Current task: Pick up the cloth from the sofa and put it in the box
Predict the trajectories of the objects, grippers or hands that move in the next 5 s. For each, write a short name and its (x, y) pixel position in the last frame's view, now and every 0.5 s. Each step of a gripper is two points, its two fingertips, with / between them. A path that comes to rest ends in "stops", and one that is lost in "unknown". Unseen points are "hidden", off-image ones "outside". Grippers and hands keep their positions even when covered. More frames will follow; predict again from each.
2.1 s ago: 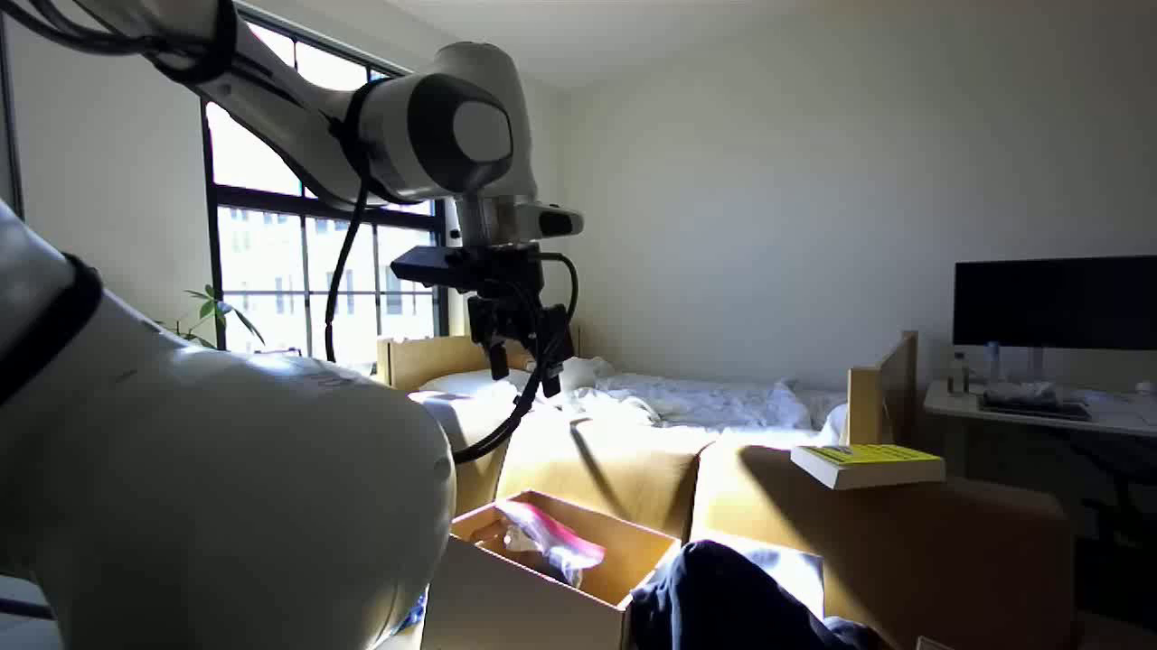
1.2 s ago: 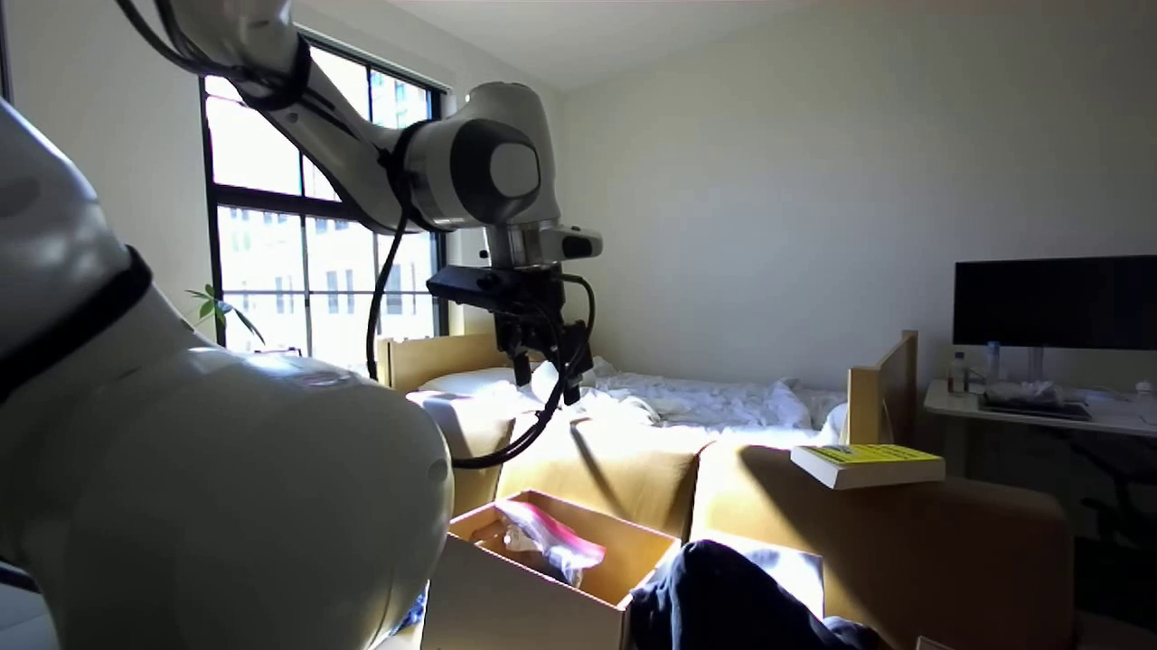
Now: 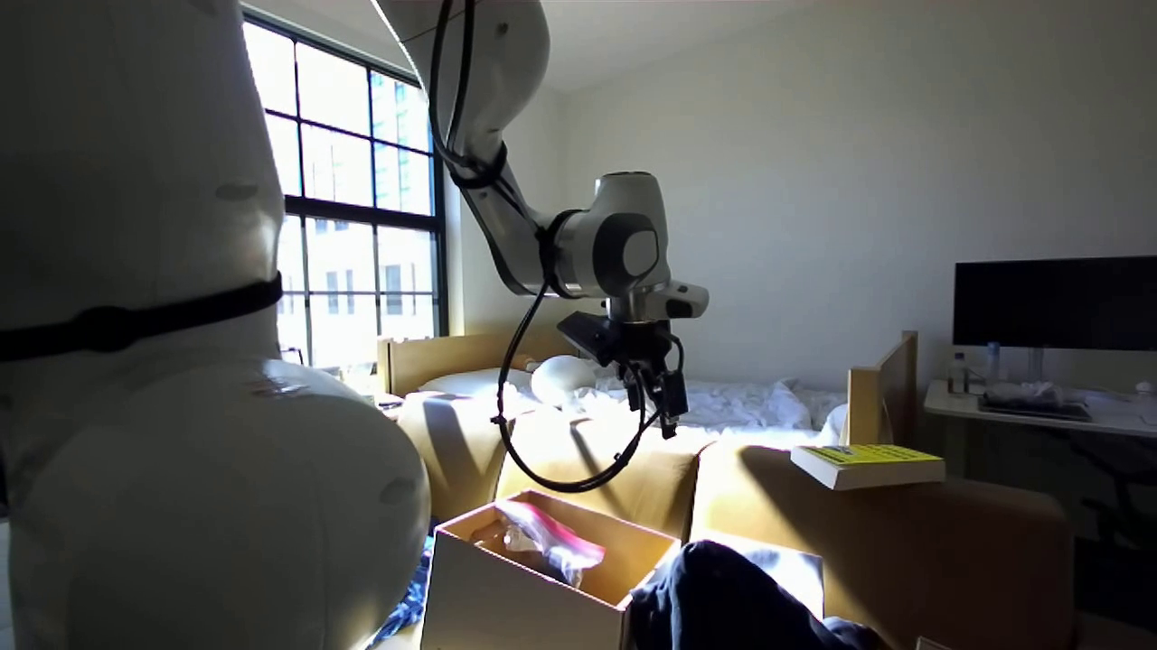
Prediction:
gripper: (668, 436)/(638, 411) (711, 447)/(682, 423) (737, 520)/(706, 501) (720, 525)/(691, 505) (697, 592)/(686, 561) (712, 605)/(711, 578) (706, 621)/(708, 605) (684, 624)/(684, 618) (666, 619)/(666, 617) (674, 558)/(674, 556) (666, 517)/(667, 515)

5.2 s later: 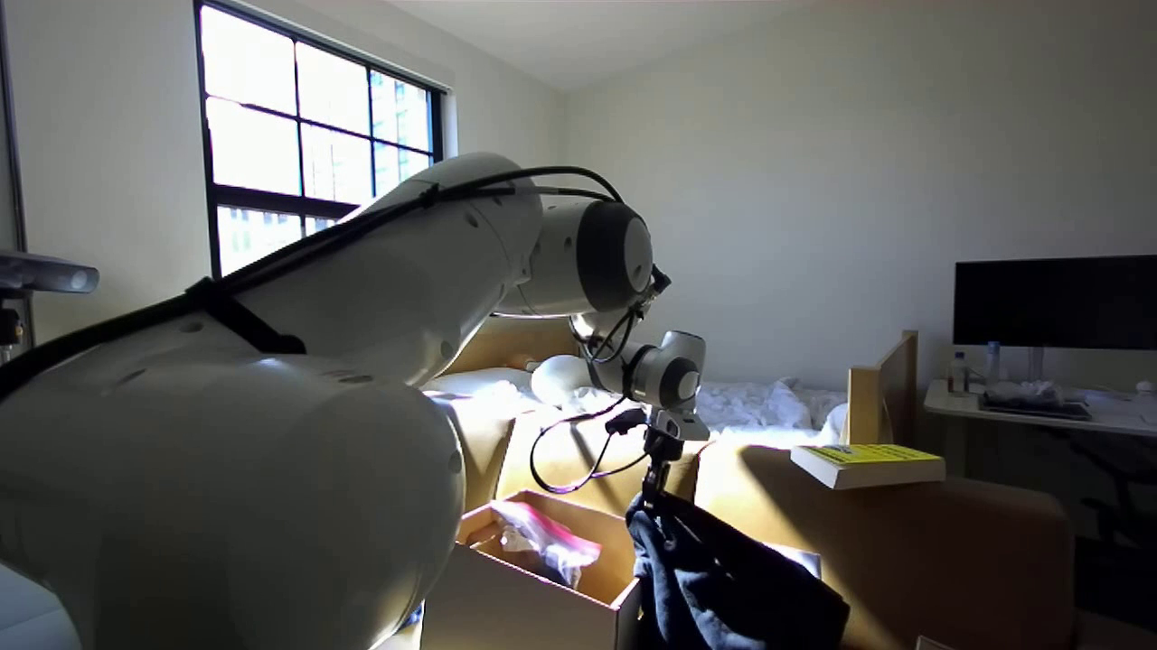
dark navy sweatshirt: (727, 599) (711, 592) (698, 590) (710, 579) (709, 539) (648, 480) (561, 421) (523, 406) (504, 376) (446, 260) (524, 211)
gripper: (649, 519)/(650, 517) (634, 505)/(636, 504) (620, 502)/(623, 501) (659, 492)/(662, 491) (690, 399)/(693, 397) (624, 301)/(627, 298) (536, 214)/(539, 210) (519, 225)/(522, 222) (460, 183)/(462, 180) (429, 41)/(431, 36) outside

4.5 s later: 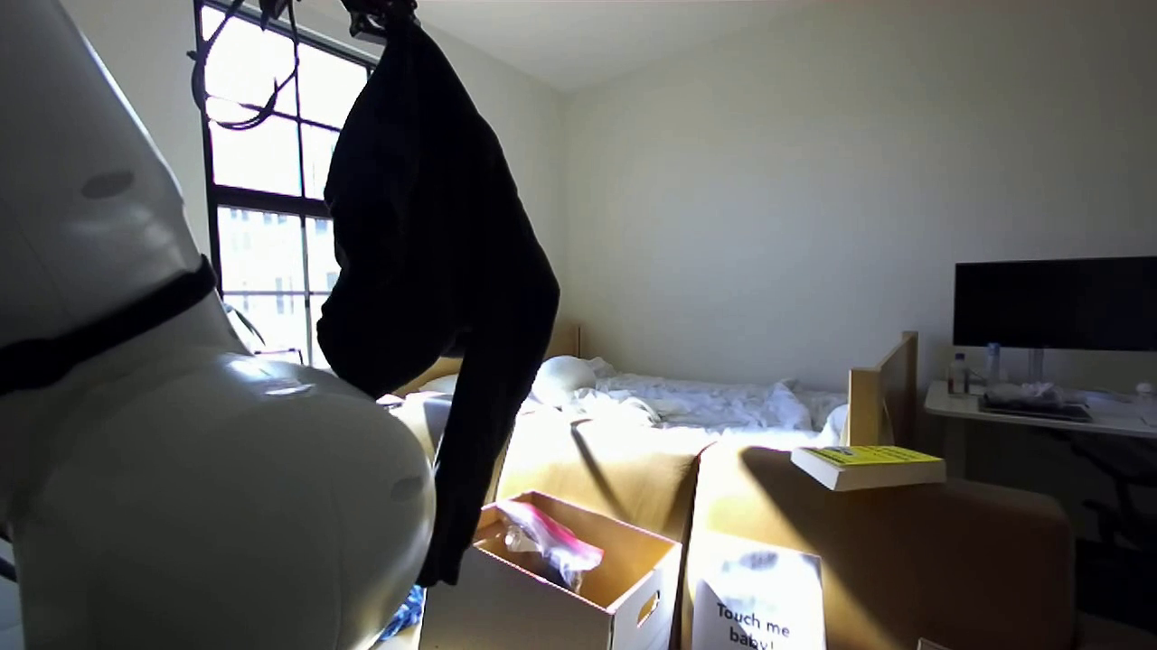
dark navy sweatshirt: (441, 264) (519, 215) (560, 205) (519, 292) (519, 319) (448, 314) (552, 297) (567, 332) (583, 368) (583, 404) (554, 439)
gripper: (429, 50)/(431, 46) outside outside (539, 104)/(542, 102) (487, 144)/(490, 142) (460, 118)/(462, 116) (559, 117)/(561, 115) (596, 149)/(598, 147) (580, 174)/(582, 172) (529, 270)/(531, 269) (549, 305)/(551, 304)

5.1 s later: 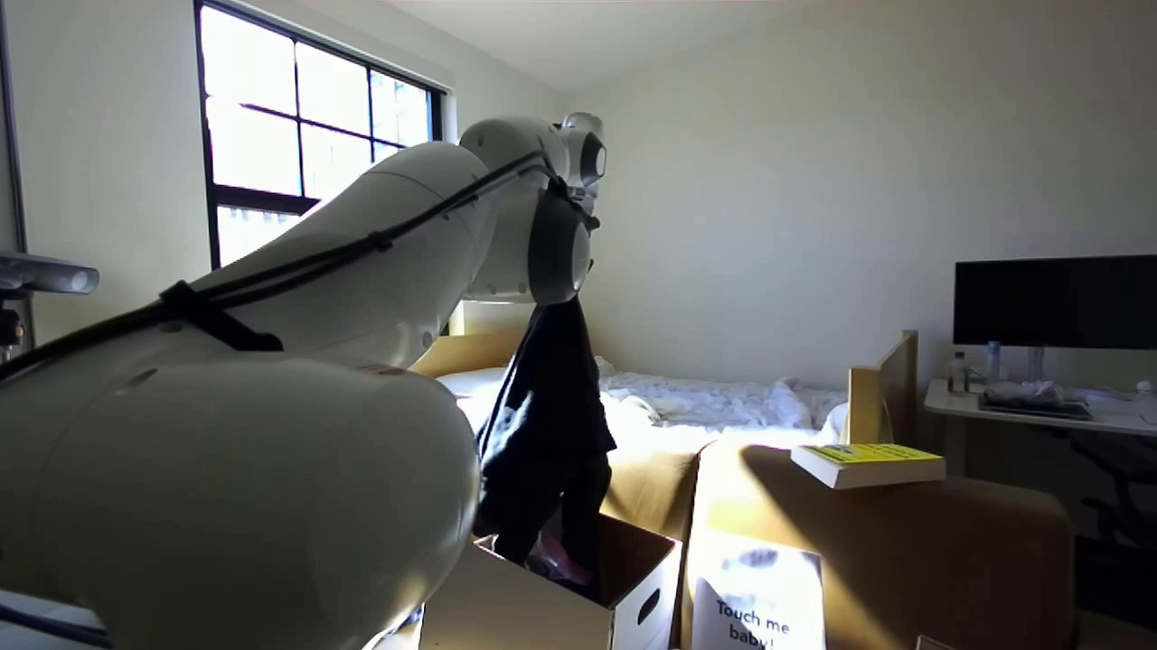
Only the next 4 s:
dark navy sweatshirt: (550, 444) (620, 467) (613, 504) (603, 510) (591, 516) (578, 560) stops
gripper: (561, 304)/(564, 304) (601, 332)/(604, 331) (603, 378)/(607, 378) (569, 386)/(573, 387) (545, 381)/(549, 382) (533, 372)/(554, 380) (527, 360)/(565, 374) (549, 312)/(591, 320) (592, 249)/(635, 254)

